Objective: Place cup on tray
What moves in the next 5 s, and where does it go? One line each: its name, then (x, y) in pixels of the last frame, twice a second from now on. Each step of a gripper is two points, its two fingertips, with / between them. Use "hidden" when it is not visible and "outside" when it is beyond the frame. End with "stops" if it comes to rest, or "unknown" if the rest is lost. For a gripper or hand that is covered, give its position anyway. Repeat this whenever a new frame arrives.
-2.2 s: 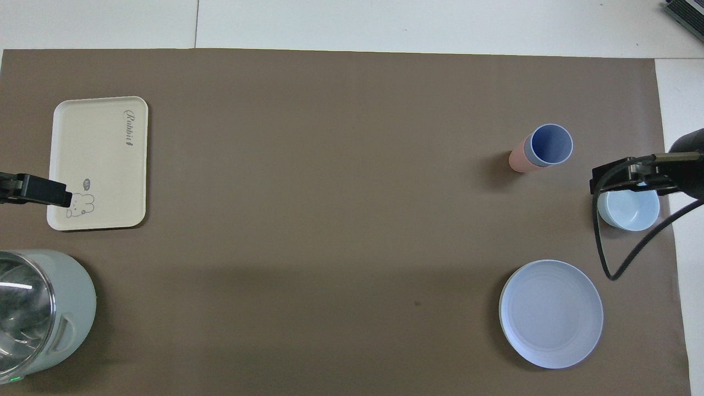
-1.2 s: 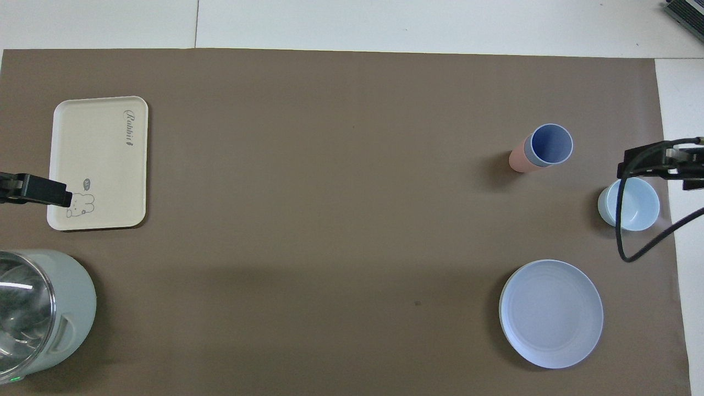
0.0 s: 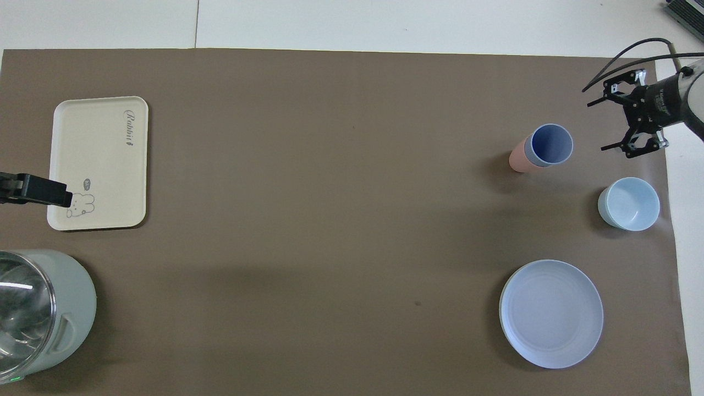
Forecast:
blue cup: (542, 148) (542, 148) (542, 148) (535, 141) (520, 145) (506, 148) (419, 148) (357, 157) (333, 160) stops
pink cup: (536, 153) (536, 153) (535, 152) (530, 147) (515, 149) (500, 151) (418, 151) (358, 159) (335, 161) stops
robot's left gripper: (64, 199)/(2, 196) (64, 199)/(2, 196) (64, 199)/(2, 196) (64, 199)/(2, 196) (64, 199)/(2, 196) (64, 199)/(2, 196) (64, 199)/(2, 196) (155, 176)/(94, 181) (306, 176)/(251, 189) (312, 148)/(272, 167) (317, 147)/(293, 159)
robot's right gripper: (603, 145)/(590, 106) (576, 156)/(566, 120) (546, 164)/(537, 129) (533, 166)/(526, 131) (519, 173)/(513, 141) (493, 170)/(486, 137) (415, 173)/(407, 137) (361, 186)/(355, 146) (340, 188)/(338, 147) stops

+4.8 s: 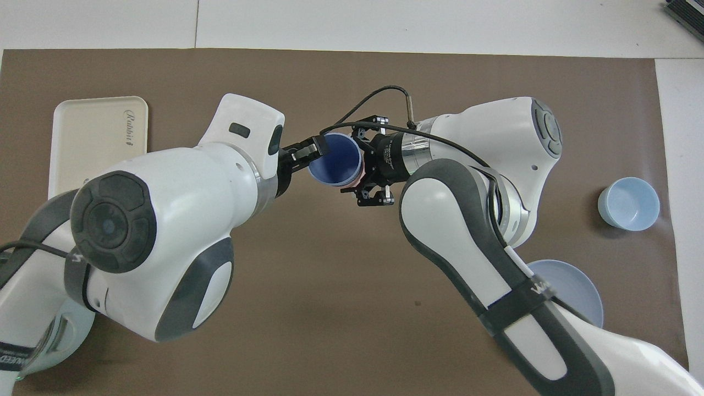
blue cup: (336, 161) (339, 160) (338, 148) (213, 145) (88, 141) (71, 153) (82, 164) stops
pink cup: (338, 162) (341, 161) (347, 157) (421, 152) (495, 146) (539, 149) (536, 154) stops
robot's left gripper: (318, 146)/(284, 163) (319, 155)/(312, 158) (314, 153)/(312, 154) (228, 152)/(225, 154) (52, 140)/(50, 141) (36, 150)/(34, 150) (60, 165)/(57, 166) (41, 151)/(8, 151) (60, 173)/(6, 160) (140, 187)/(85, 181) (93, 191)/(26, 187)
robot's right gripper: (344, 187)/(341, 147) (347, 187)/(344, 147) (351, 183)/(348, 144) (391, 169)/(392, 131) (486, 168)/(492, 134) (530, 170)/(538, 139) (522, 170)/(532, 140) (526, 172)/(541, 137) (533, 170)/(548, 133) (551, 173)/(562, 131) (550, 185)/(550, 140)

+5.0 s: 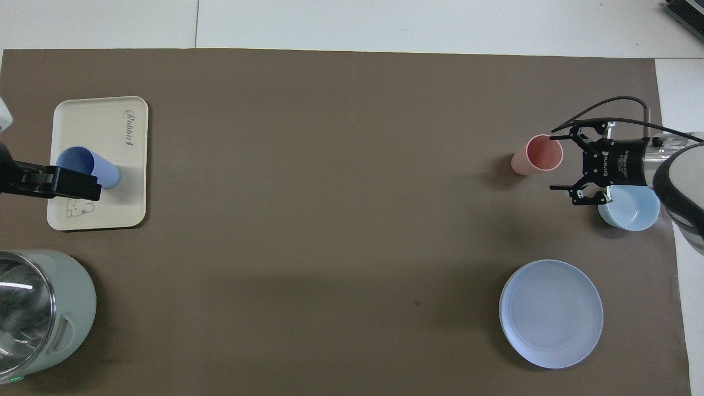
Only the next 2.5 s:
robot's left gripper: (93, 191)/(26, 187) (76, 181)/(12, 175) (84, 193)/(22, 187) stops
robot's right gripper: (550, 185)/(550, 140) (542, 200)/(508, 172) (595, 186)/(546, 177) (659, 175)/(598, 164) (649, 183)/(590, 176) (647, 188)/(589, 181)

